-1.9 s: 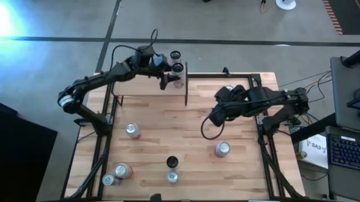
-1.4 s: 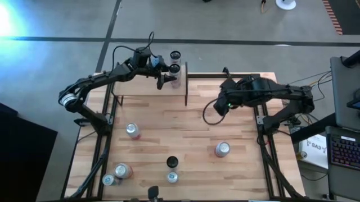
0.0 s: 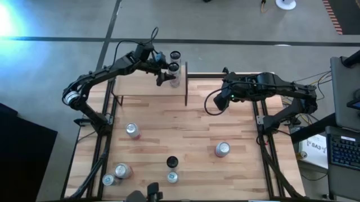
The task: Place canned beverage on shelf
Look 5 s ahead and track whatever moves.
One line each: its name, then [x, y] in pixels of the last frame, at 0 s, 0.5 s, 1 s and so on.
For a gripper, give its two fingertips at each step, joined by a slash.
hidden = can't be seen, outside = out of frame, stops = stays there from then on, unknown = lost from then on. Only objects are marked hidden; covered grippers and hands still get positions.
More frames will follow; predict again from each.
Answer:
robot's left gripper: [174, 69]/[176, 77] [171, 67]/[173, 77] [155, 69]/[158, 78] [147, 82]/[149, 90] [151, 111]/[151, 119] [153, 113]/[156, 122] [156, 113]/[157, 118] [161, 126]/[161, 129] [158, 137]/[158, 141] [158, 137]/[158, 146] [155, 136]/[155, 147]
robot's right gripper: [218, 96]/[228, 88] [217, 96]/[227, 88] [216, 96]/[226, 88] [194, 120]/[197, 110] [183, 140]/[186, 129] [174, 160]/[179, 147] [178, 160]/[182, 148] [177, 162]/[180, 149] [174, 169]/[175, 155] [171, 170]/[173, 153] [170, 164]/[172, 153]

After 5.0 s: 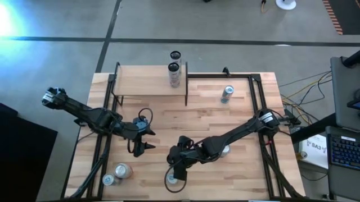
silver can with black lid: [173, 162] [170, 146] [167, 131] [163, 130] [163, 130] [165, 113] [168, 93] [176, 88] [177, 86] [175, 84] [174, 83]
robot's left gripper: [155, 136]/[155, 147] [159, 133]/[159, 143] [164, 124]/[165, 136] [168, 122]/[169, 134] [168, 123]/[168, 132] [167, 117]/[169, 125] [170, 88]/[172, 95] [179, 81]/[181, 88] [180, 80]/[181, 87] [177, 80]/[179, 86] [176, 76]/[178, 83]
robot's right gripper: [170, 164]/[172, 153] [171, 149]/[174, 140] [163, 127]/[168, 118] [161, 130]/[165, 120] [161, 130]/[165, 120] [161, 128]/[168, 113] [179, 107]/[187, 94] [186, 99]/[194, 87] [186, 98]/[195, 85] stops

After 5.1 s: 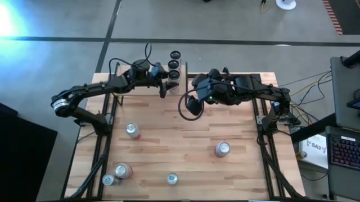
slim blue and silver can: hidden hidden [227, 94] [227, 94] [227, 94] [227, 94] [227, 94] [227, 94] [228, 94] [228, 96] [222, 103]
robot's left gripper: [176, 76]/[178, 83] [178, 77]/[180, 83] [177, 77]/[179, 84] [176, 77]/[179, 85] [169, 74]/[172, 84] [164, 73]/[167, 82] [152, 77]/[156, 86] [149, 89]/[153, 96] [156, 90]/[160, 95] [157, 78]/[164, 82] [155, 78]/[162, 81]
robot's right gripper: [187, 95]/[195, 83] [187, 95]/[195, 84] [187, 94]/[196, 82] [187, 94]/[195, 83] [187, 95]/[195, 83] [187, 96]/[196, 85] [199, 98]/[208, 88] [216, 92]/[226, 85] [225, 94]/[233, 87] [225, 92]/[233, 86] [223, 95]/[230, 89]

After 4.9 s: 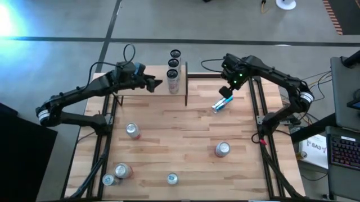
slim blue and silver can: [222, 103] [222, 103] [221, 104] [221, 106] [218, 102] [212, 92] [198, 89] [176, 88] [167, 86] [163, 84] [158, 82]
robot's left gripper: [156, 77]/[162, 81] [153, 87]/[161, 90] [151, 87]/[158, 90] [148, 90]/[154, 93] [149, 90]/[154, 93] [150, 92]/[154, 96] [151, 84]/[154, 88] [157, 80]/[158, 87] [160, 83]/[159, 91] [161, 80]/[160, 92] [162, 81]/[161, 87]
robot's right gripper: [224, 96]/[230, 90] [224, 98]/[234, 97] [219, 96]/[228, 100] [218, 102]/[225, 103] [212, 94]/[218, 95] [206, 82]/[211, 79] [192, 84]/[195, 77] [168, 85]/[171, 76] [152, 83]/[155, 72] [147, 83]/[151, 72] [148, 84]/[152, 73]

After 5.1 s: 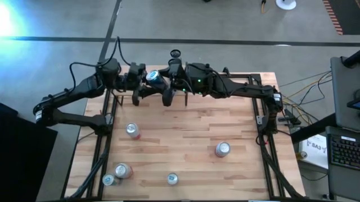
slim blue and silver can: [157, 82] [149, 76] [154, 69] [161, 65] stops
robot's left gripper: [162, 82]/[161, 88] [152, 78]/[153, 84] [154, 63]/[156, 69] [162, 64]/[163, 70] [162, 63]/[164, 67] [161, 60]/[164, 68] [154, 54]/[158, 65] [142, 62]/[146, 71] [144, 85]/[147, 91] [143, 95]/[144, 100] [138, 105]/[135, 113]
robot's right gripper: [149, 84]/[153, 73] [178, 74]/[184, 61] [191, 73]/[197, 61] [195, 75]/[203, 64] [197, 73]/[205, 62] [197, 71]/[206, 61] [198, 72]/[208, 64] [205, 97]/[214, 89] [212, 128]/[221, 120] [188, 161]/[196, 152] [179, 181]/[177, 166]

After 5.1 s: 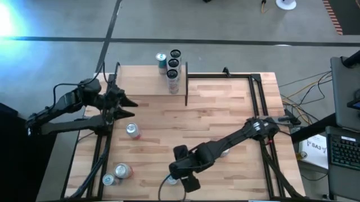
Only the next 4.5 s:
slim blue and silver can: [173, 178] hidden hidden hidden hidden [168, 135] [161, 130] [159, 127] [159, 125] [160, 114]
robot's left gripper: [138, 107]/[136, 115] [143, 114]/[143, 121] [145, 115]/[146, 122] [145, 113]/[146, 120] [146, 114]/[146, 122] [152, 119]/[150, 129] [161, 124]/[157, 134] [165, 124]/[161, 135] [164, 122]/[162, 128] [164, 112]/[163, 118]
robot's right gripper: [182, 180]/[177, 166] [180, 184]/[172, 171] [177, 185]/[170, 173] [174, 182]/[169, 174] [173, 163]/[172, 153] [168, 135]/[172, 126] [161, 130]/[166, 123] [158, 125]/[163, 119] [158, 124]/[164, 118] [163, 119]/[169, 110]

